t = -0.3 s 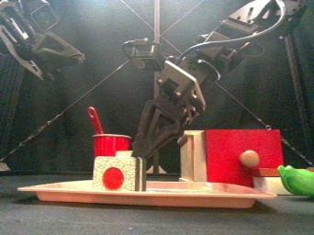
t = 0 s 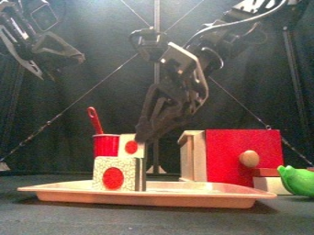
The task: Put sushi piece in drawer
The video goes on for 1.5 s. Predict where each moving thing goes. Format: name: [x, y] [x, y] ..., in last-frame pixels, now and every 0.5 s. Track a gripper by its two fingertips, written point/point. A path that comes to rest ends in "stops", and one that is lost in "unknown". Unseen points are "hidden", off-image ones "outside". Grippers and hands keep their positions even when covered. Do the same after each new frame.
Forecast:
white sushi piece with red dot: [132, 146] [175, 122] [204, 117] hidden
right gripper: [140, 142]/[137, 138] [182, 118]/[180, 115] [210, 113]/[208, 111] [220, 122]/[214, 118]

